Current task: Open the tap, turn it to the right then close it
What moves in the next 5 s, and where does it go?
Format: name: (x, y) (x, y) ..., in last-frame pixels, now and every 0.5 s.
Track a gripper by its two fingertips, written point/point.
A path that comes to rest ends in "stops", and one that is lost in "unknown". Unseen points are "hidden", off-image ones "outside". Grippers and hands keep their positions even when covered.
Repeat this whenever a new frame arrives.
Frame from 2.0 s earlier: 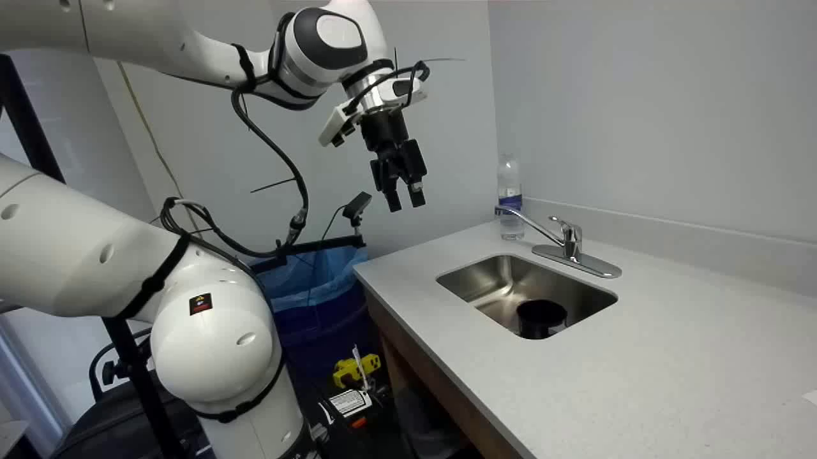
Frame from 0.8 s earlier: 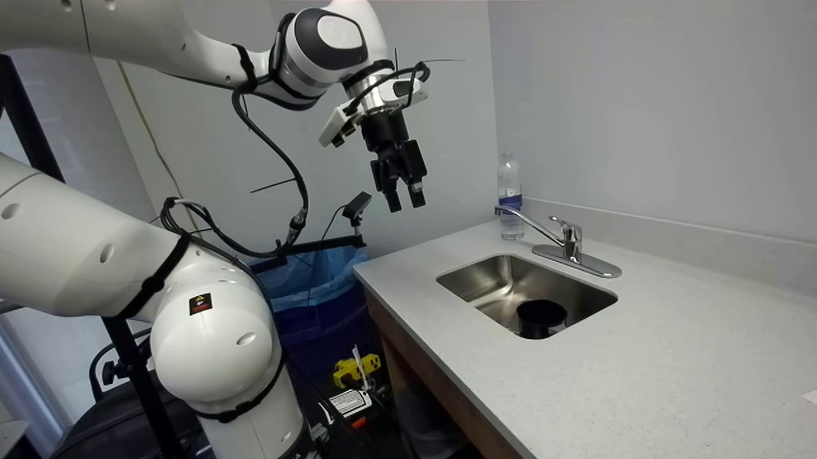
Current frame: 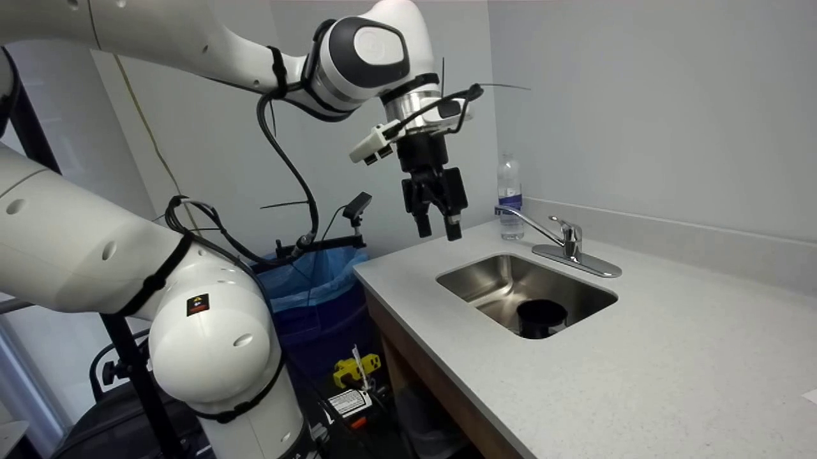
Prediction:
gripper: (456, 238)/(429, 236) (491, 263)/(458, 254) (490, 263)/(458, 255) (506, 247)/(475, 240) (537, 232)/(506, 225) (553, 230)/(522, 223) (553, 231)/(522, 223) (552, 233)/(522, 226) (556, 234)/(527, 225) (546, 228)/(518, 219) (546, 227)/(519, 219)

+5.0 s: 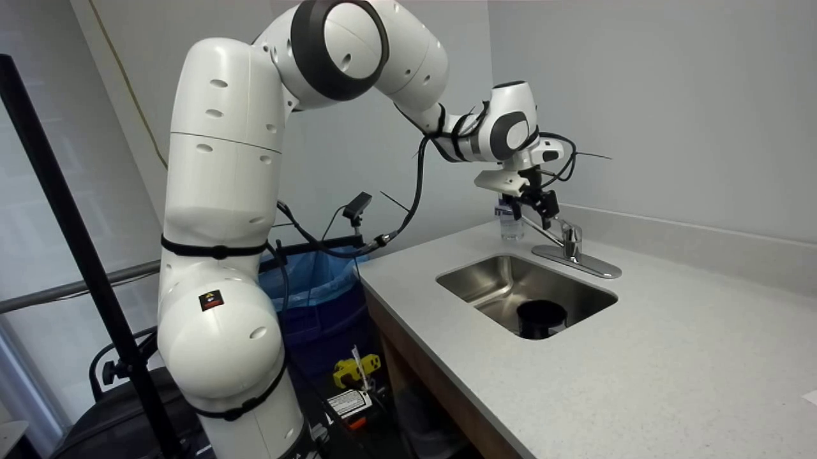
gripper: (546, 227)/(519, 219) (560, 211)/(531, 204) (566, 205)/(537, 200) (563, 204)/(534, 198) (545, 193)/(518, 186) (545, 196)/(518, 189) (543, 200)/(517, 193) (537, 205)/(512, 199) (536, 213)/(511, 206) stops

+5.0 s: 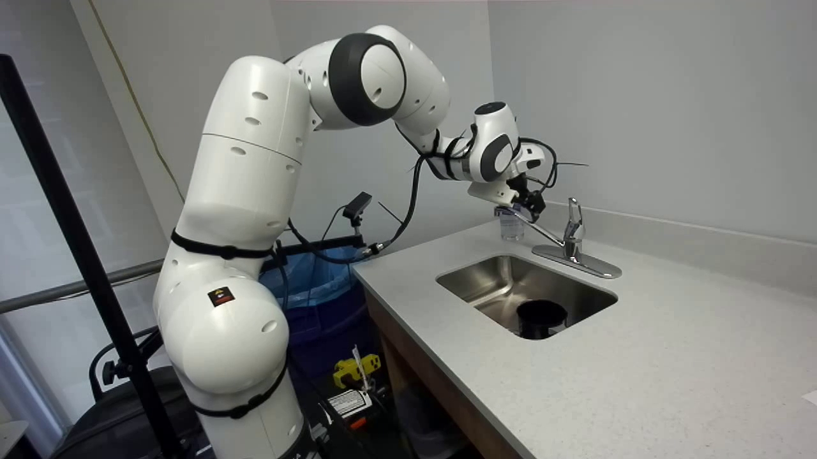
chrome faucet spout: (531, 224) (527, 227) (529, 231) (537, 234) (550, 238) (572, 240) (592, 241) (600, 239) (608, 236) stops
gripper: (534, 219)/(509, 211) (530, 225)/(503, 217) (531, 231)/(503, 223) (546, 240)/(516, 231) (569, 248)/(538, 237) (601, 255)/(568, 244) (635, 256)/(599, 246) (656, 250)/(617, 243) (677, 233)/(636, 229) (697, 191)/(655, 190) (668, 172)/(630, 171)

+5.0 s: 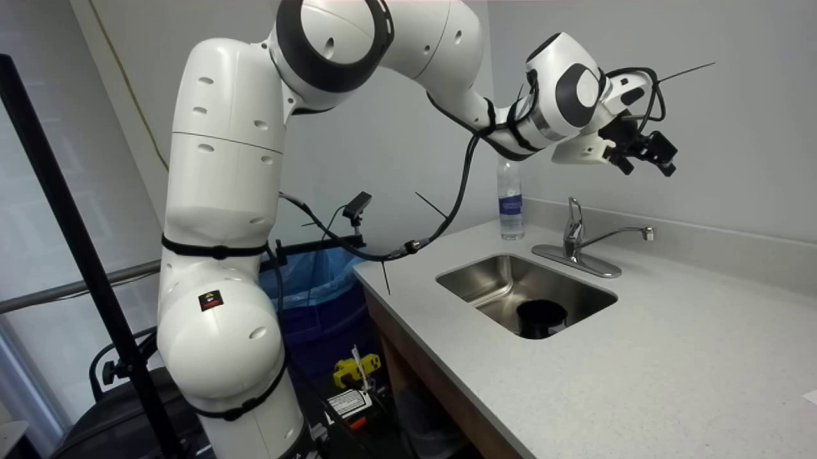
gripper: (668, 172)/(630, 171) (629, 179)/(598, 174) (612, 192)/(585, 183) (600, 205)/(575, 193) (582, 217)/(560, 204) (569, 229)/(547, 215) (581, 208)/(559, 195) (602, 204)/(578, 190) (604, 212)/(580, 198) (600, 215)/(576, 201) (584, 226)/(562, 212)

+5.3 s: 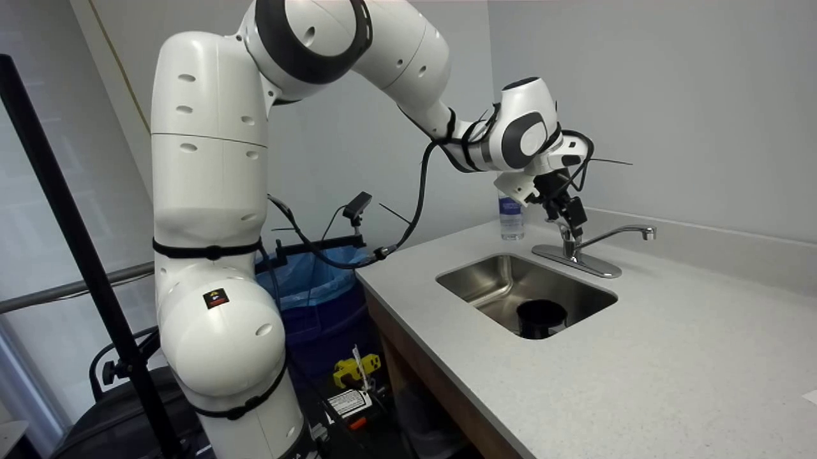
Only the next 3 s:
gripper: (577, 234)/(555, 220) (577, 233)/(555, 219) (572, 213)/(549, 199) (562, 186)/(537, 175) (557, 170)/(531, 159) (542, 164)/(516, 152) (541, 166)/(515, 154)

